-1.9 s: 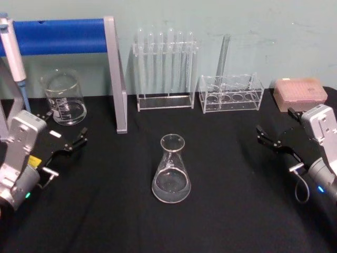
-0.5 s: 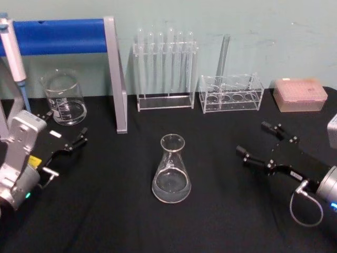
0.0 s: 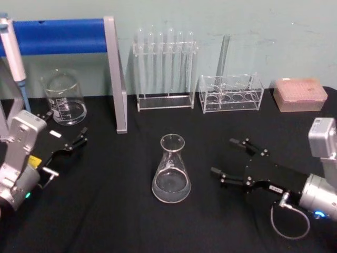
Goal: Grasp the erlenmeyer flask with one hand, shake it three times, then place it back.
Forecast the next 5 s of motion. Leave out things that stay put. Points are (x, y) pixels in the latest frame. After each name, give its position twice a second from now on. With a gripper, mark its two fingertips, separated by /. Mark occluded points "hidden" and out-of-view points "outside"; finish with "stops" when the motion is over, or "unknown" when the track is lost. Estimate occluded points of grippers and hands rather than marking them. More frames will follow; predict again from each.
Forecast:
glass erlenmeyer flask: (172, 171) (172, 171) (172, 171) (172, 171) (172, 171) (172, 171) (172, 171) (172, 171) (172, 169) (173, 167) (187, 132)
robot's right gripper: (215, 170)/(233, 143) (191, 175)/(206, 147) (175, 171)/(189, 145) (167, 165)/(181, 139) (161, 165)/(175, 139) (159, 162)/(175, 136) (160, 162)/(175, 137) (160, 160)/(173, 138) (163, 155)/(170, 143) (164, 154)/(171, 143) (180, 111)/(192, 103)

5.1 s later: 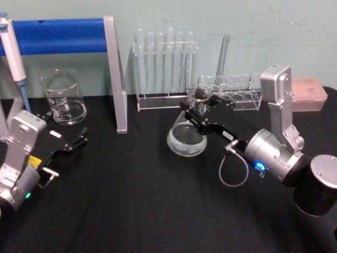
glass erlenmeyer flask: (191, 123) (229, 108) (233, 109) (201, 119) (181, 125) (231, 112) (253, 105) (209, 111) (195, 114) (231, 108) (254, 108)
robot's right gripper: (185, 104)/(197, 96) (225, 86)/(241, 82) (229, 88)/(245, 83) (182, 102)/(195, 94) (170, 105)/(184, 96) (233, 87)/(248, 82) (256, 84)/(272, 81) (197, 91)/(211, 85) (178, 95)/(192, 88) (232, 86)/(248, 81) (259, 85)/(276, 82)

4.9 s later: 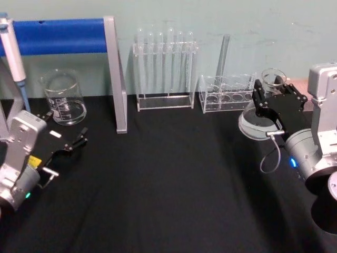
glass erlenmeyer flask: (263, 107) (220, 113) (196, 115) (200, 114) (204, 115) (207, 115) (195, 120) (188, 124) (189, 133) (188, 145) (186, 156)
robot's right gripper: (261, 85)/(278, 82) (217, 89)/(233, 84) (180, 98)/(194, 91) (214, 88)/(230, 83) (265, 86)/(282, 83) (231, 90)/(247, 85) (180, 102)/(194, 95) (181, 104)/(194, 96) (182, 113)/(194, 104) (179, 132)/(189, 121) (177, 145)/(186, 133)

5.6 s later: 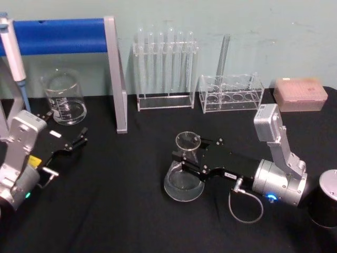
glass erlenmeyer flask: (185, 169) (184, 172) (184, 174) (184, 177) stops
robot's right gripper: (177, 154)/(185, 141) (177, 157)/(184, 145) (175, 159)/(183, 147) (176, 161)/(183, 149) (175, 162)/(183, 150) (175, 162)/(183, 150) (175, 163)/(183, 150) (171, 169)/(187, 144) (171, 170)/(187, 144) (174, 173)/(190, 146) (195, 174)/(212, 147)

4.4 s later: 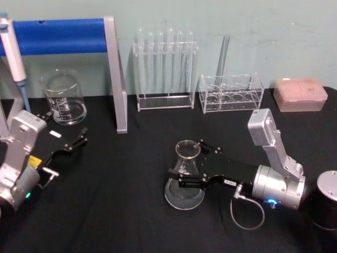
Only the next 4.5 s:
robot's right gripper: (172, 172)/(189, 145) (189, 175)/(206, 147) (217, 162)/(238, 138) (233, 125)/(261, 111) (233, 117)/(262, 108) (233, 126)/(262, 117) stops

